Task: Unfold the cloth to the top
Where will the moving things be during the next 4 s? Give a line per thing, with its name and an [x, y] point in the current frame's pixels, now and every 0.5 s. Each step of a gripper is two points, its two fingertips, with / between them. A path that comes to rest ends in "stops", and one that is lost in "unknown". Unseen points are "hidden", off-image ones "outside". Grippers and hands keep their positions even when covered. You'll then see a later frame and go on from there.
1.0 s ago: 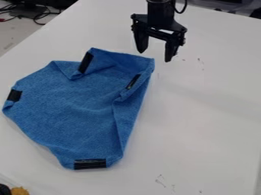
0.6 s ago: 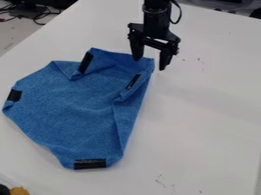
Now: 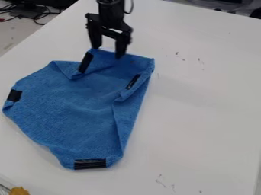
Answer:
blue cloth with black tape: [82, 104] [82, 104] [82, 104] [82, 104] [82, 104] [82, 100] [83, 98] stops
robot gripper: [96, 49]/[119, 58] [77, 50]/[98, 58] [79, 60]/[92, 65] [81, 70]/[86, 72] [81, 68]/[84, 69] [85, 52]/[87, 53] [86, 41]/[92, 45] [87, 33]/[96, 41] [87, 28]/[99, 39]

